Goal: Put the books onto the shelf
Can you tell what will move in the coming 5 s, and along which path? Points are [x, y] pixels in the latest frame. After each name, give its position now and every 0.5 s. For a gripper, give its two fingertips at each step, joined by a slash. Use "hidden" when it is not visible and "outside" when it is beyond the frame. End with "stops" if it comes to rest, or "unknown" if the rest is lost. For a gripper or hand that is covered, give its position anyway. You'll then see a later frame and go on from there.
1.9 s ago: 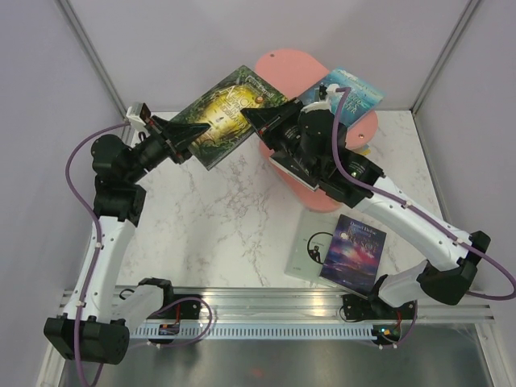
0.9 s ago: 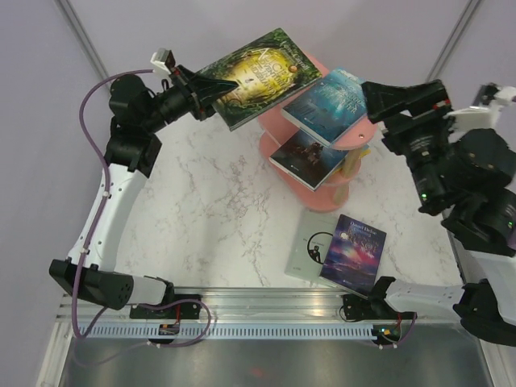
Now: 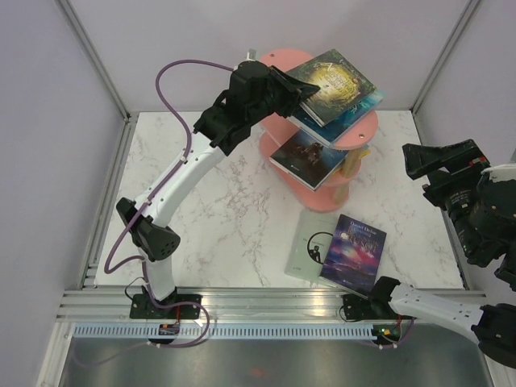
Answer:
pale green book with letter G: [318, 248] [318, 248] [318, 248] [318, 248] [318, 248] [318, 248] [311, 251] [294, 260] [281, 268] [276, 269] [261, 270]
purple Robinson Crusoe book: [353, 255] [353, 255] [353, 255] [353, 255] [353, 255] [353, 255] [340, 259] [309, 270] [294, 282] [290, 286] [255, 293]
robot's left gripper: [315, 91]/[317, 87] [309, 104]/[322, 86] [270, 104]/[290, 88] [222, 167]/[246, 157] [225, 209]/[247, 201] [227, 223]/[248, 217] [223, 230]/[243, 223] [229, 239]/[251, 230] [229, 260]/[252, 251] [236, 266]/[259, 255] [238, 252]/[258, 238]
robot's right gripper: [406, 144]/[428, 167] [403, 148]/[427, 170] [392, 154]/[417, 175] [337, 188]/[367, 202] [366, 223]/[383, 240] [390, 225]/[403, 245] [377, 237]/[393, 257] [303, 223]/[317, 242] [294, 235]/[308, 255] [289, 242]/[303, 261] [259, 253]/[272, 271]

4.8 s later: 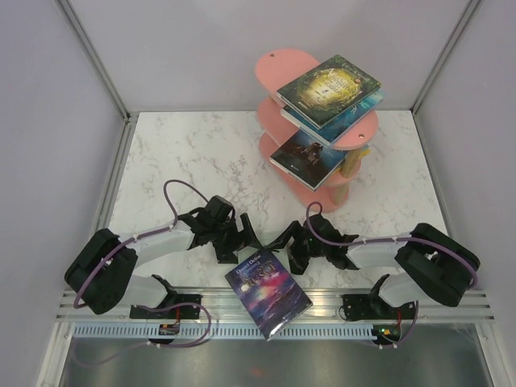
pale green book with letter G: [264, 273] [253, 265] [268, 256] [283, 246] [312, 158] [338, 72] [336, 82] [334, 89] stops
purple Robinson Crusoe book: [268, 293] [226, 293] [225, 297] stops
robot's left gripper: [242, 260]/[263, 248] [237, 250]/[255, 237] [236, 236]/[252, 223] [226, 224]/[242, 210] [226, 224]/[242, 210] [225, 218]/[241, 205] [222, 220]/[238, 207] [221, 221]/[237, 208] [222, 220]/[238, 206] [214, 218]/[231, 204] [207, 224]/[227, 208]
robot's right gripper: [266, 251]/[279, 268] [261, 259]/[264, 263] [277, 251]/[281, 254] [291, 241]/[296, 243] [277, 175]/[281, 176] [346, 66]/[349, 71] [345, 77]/[346, 83] [348, 77]/[353, 96] [362, 87]/[370, 110] [373, 131]/[389, 147] [332, 222]/[347, 237]

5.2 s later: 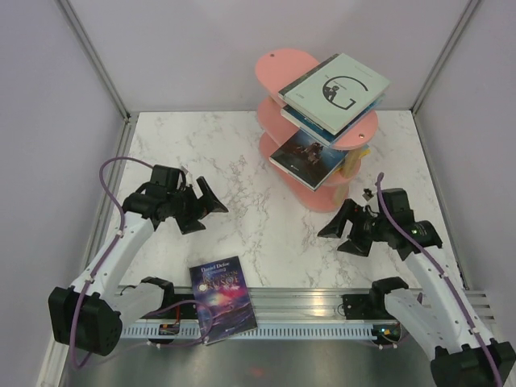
purple Robinson Crusoe book: [223, 300] [223, 300] [224, 301] [224, 302] [256, 282] [266, 253] [256, 236] [252, 232] [256, 226] [257, 217] [258, 213]
robot's left gripper: [206, 226]/[226, 210] [203, 230]/[223, 214] [197, 233]/[218, 217] [195, 235]/[217, 220] [200, 233]/[221, 219] [225, 221]/[236, 214] [250, 231]/[250, 228] [249, 224]/[248, 223] [254, 217]/[254, 216] [256, 211]/[256, 210] [258, 205]/[257, 203]
robot's right gripper: [319, 234]/[337, 248] [277, 280]/[296, 287] [234, 287]/[249, 294] [225, 298]/[228, 301] [250, 291]/[253, 292] [270, 245]/[274, 246] [254, 232]/[257, 232] [256, 228]/[259, 229] [277, 229]/[285, 231] [276, 225]/[282, 227] [274, 219]/[280, 220]

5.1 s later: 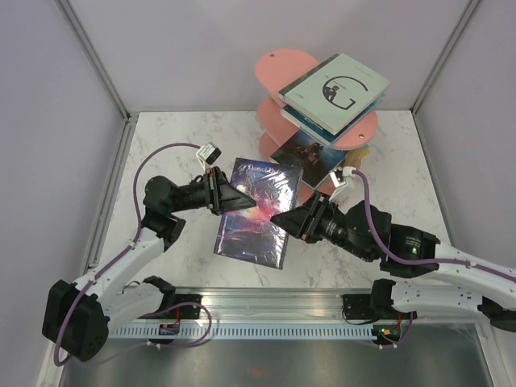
purple Robinson Crusoe book: [258, 213] [270, 206] [316, 168] [318, 97] [349, 60] [351, 70] [352, 76] [353, 82] [352, 87] [352, 91] [335, 81]
robot's left gripper: [259, 205]/[257, 203] [260, 208]/[257, 205] [230, 196]/[240, 187] [224, 198]/[237, 189] [222, 195]/[236, 188] [216, 202]/[230, 196] [215, 202]/[230, 195] [215, 202]/[230, 196] [217, 202]/[232, 195] stops
robot's right gripper: [271, 217]/[277, 218] [260, 214]/[264, 215] [313, 171]/[315, 172] [301, 101]/[306, 103] [352, 52]/[355, 58] [357, 64]/[357, 71] [353, 69]/[354, 79] [358, 62]/[363, 91] [354, 78]/[366, 104] [362, 102]/[374, 120] [372, 107]/[372, 107]

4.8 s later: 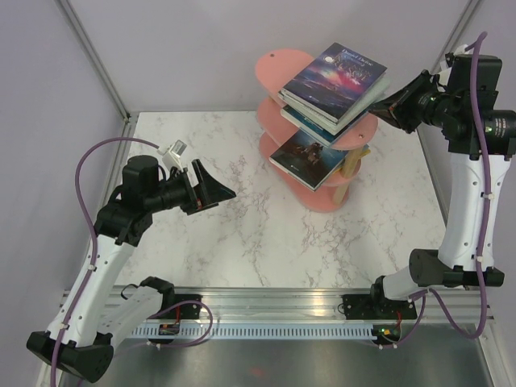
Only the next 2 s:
robot's left gripper: [218, 201]/[234, 193] [218, 199]/[234, 191] [177, 177]/[202, 167] [164, 210]/[191, 206] [163, 193]/[188, 189]
robot's right gripper: [372, 108]/[372, 108] [375, 104]/[381, 114] [372, 161]/[389, 177] [363, 187]/[381, 201] [354, 193]/[372, 207]

